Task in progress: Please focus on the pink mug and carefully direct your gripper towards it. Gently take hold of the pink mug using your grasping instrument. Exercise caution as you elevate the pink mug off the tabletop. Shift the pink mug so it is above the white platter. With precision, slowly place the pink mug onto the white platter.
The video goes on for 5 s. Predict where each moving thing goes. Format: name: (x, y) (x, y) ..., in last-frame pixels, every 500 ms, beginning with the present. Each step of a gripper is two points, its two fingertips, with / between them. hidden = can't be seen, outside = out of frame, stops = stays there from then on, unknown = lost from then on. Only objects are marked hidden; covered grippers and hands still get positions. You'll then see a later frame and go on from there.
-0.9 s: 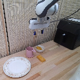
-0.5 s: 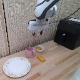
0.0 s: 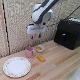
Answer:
pink mug: (30, 52) (30, 52) (30, 52) (30, 52) (30, 51) (29, 49) (28, 47) (24, 44) (19, 45) (16, 53) (18, 61)
gripper: (39, 37)/(33, 39) (39, 42)/(33, 43) (38, 46)/(32, 48) (37, 49)/(31, 51) (35, 51)/(31, 52) (33, 51)/(33, 51) (32, 45)/(32, 45) (29, 41)/(28, 41) (22, 44)/(21, 44) (18, 51)/(18, 52) (20, 59)/(20, 59)

